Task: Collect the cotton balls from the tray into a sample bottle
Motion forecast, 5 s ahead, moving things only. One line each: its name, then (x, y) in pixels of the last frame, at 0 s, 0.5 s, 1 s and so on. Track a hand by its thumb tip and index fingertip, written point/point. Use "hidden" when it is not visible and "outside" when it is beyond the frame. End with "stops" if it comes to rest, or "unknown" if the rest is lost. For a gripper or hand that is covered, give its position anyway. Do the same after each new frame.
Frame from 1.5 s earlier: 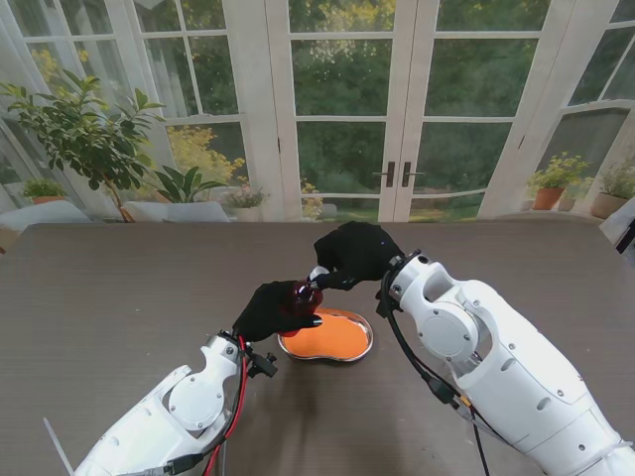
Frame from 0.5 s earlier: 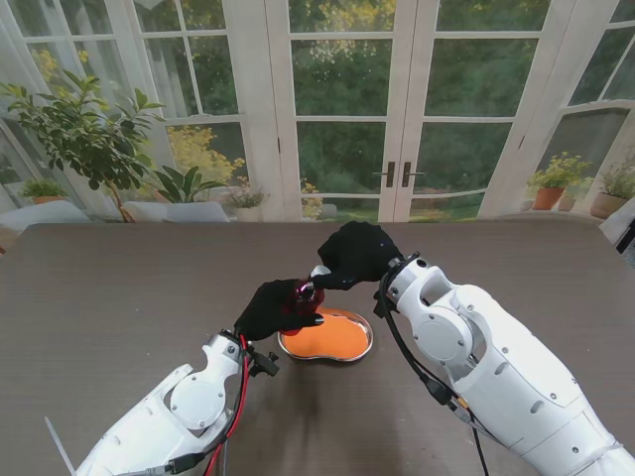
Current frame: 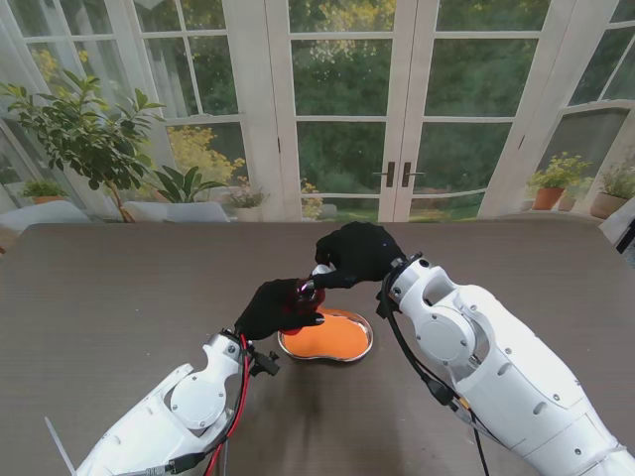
right black-gloved robot hand: (308, 284)/(321, 263) (317, 284)/(320, 259) (327, 284)/(319, 256) (332, 284)/(319, 255) (331, 284)/(321, 259) (331, 285)/(322, 263) (328, 285)/(324, 266) (324, 286)/(326, 268) (319, 287)/(326, 269) (316, 287)/(327, 271) (312, 286)/(328, 272)

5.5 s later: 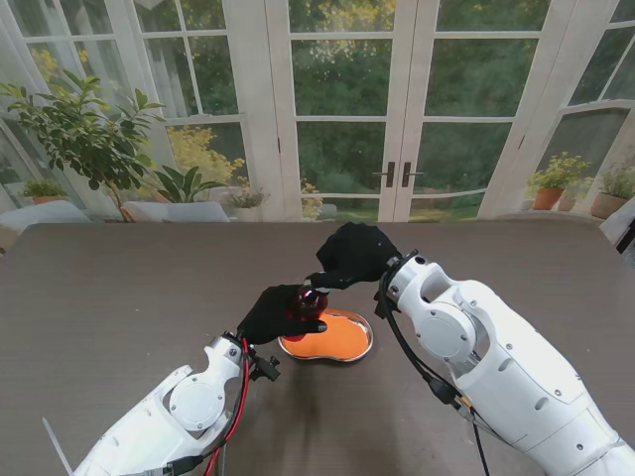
right black-gloved robot hand: (307, 282)/(328, 273) (300, 274)/(328, 272) (314, 273)/(323, 258) (322, 281)/(321, 263) (321, 284)/(319, 265) (332, 293)/(323, 271) (339, 296)/(321, 273) (332, 293)/(317, 275) (330, 292)/(319, 276) (325, 291)/(322, 275) (318, 290)/(324, 274)

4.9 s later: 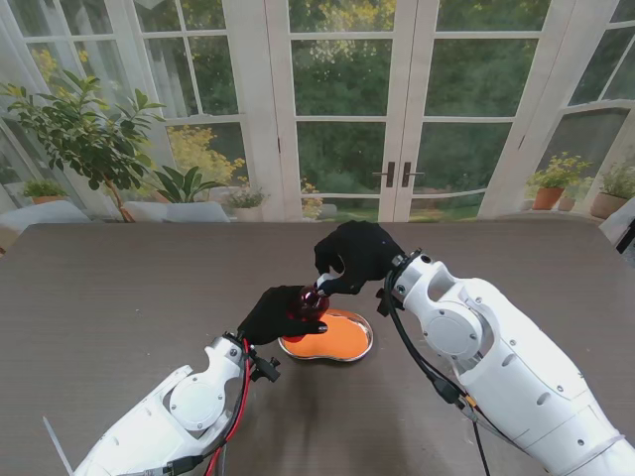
right black-gloved robot hand: (319, 291)/(323, 274) (314, 287)/(327, 273) (307, 276)/(328, 271) (306, 269)/(327, 264) (321, 270)/(319, 252) (334, 290)/(319, 267) (335, 293)/(319, 272) (333, 292)/(322, 274) (329, 291)/(327, 275) (319, 289)/(328, 275) (312, 281)/(330, 273)

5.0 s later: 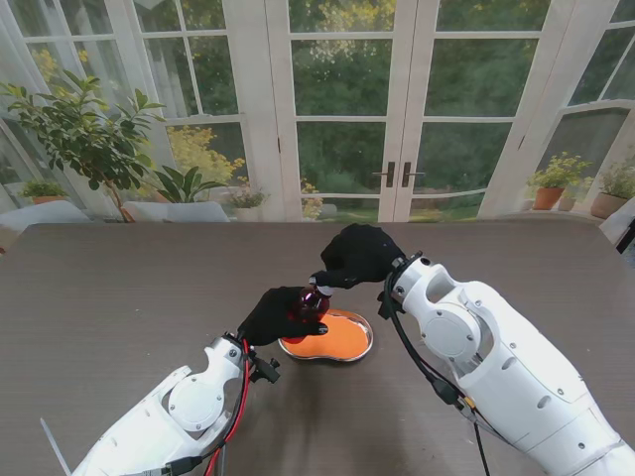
right black-gloved robot hand: (312, 281)/(330, 273) (318, 281)/(323, 269) (323, 282)/(316, 265) (325, 287)/(319, 269) (327, 292)/(323, 273) (325, 293)/(326, 276) (317, 289)/(328, 276) (311, 286)/(328, 274) (311, 287)/(318, 266) (315, 294)/(311, 268) (322, 305)/(309, 282)

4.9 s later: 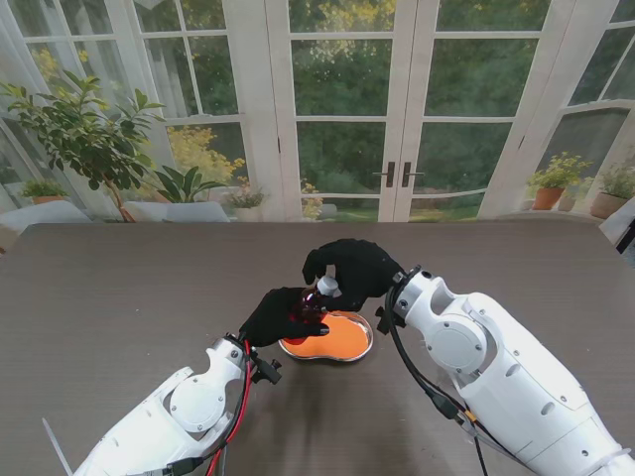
red bottle with white cap: (311, 310) (310, 309) (307, 309) (306, 308) (311, 308) (347, 300) (387, 298) (402, 303) stops
left black-gloved robot hand: (327, 330)/(319, 295) (326, 330)/(317, 295) (325, 329)/(315, 293) (321, 322)/(312, 286) (319, 316)/(316, 274) (308, 315)/(305, 280) (295, 315)/(292, 284) stops
right black-gloved robot hand: (323, 305)/(309, 282) (319, 304)/(312, 286) (309, 302)/(309, 285) (311, 300)/(309, 284) (318, 299)/(316, 282) (351, 291)/(349, 277) (388, 289)/(384, 275) (400, 294)/(397, 280) (401, 294)/(398, 280) (402, 295)/(399, 280) (400, 288)/(399, 269)

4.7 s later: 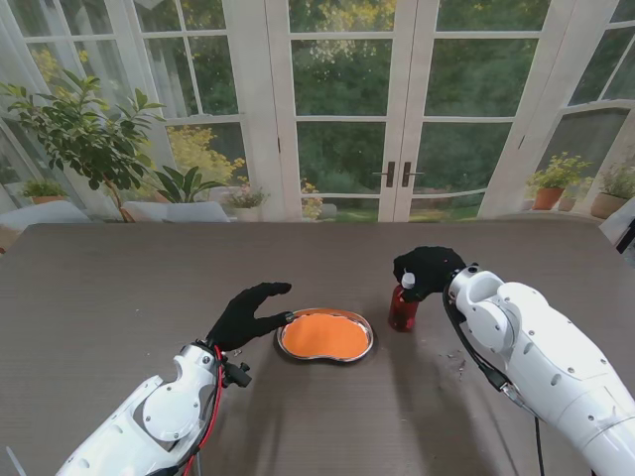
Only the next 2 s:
right black-gloved robot hand: (402, 296)/(399, 281) (399, 283)/(400, 261) (397, 271)/(401, 240) (389, 234)/(396, 208) (375, 246)/(379, 221)

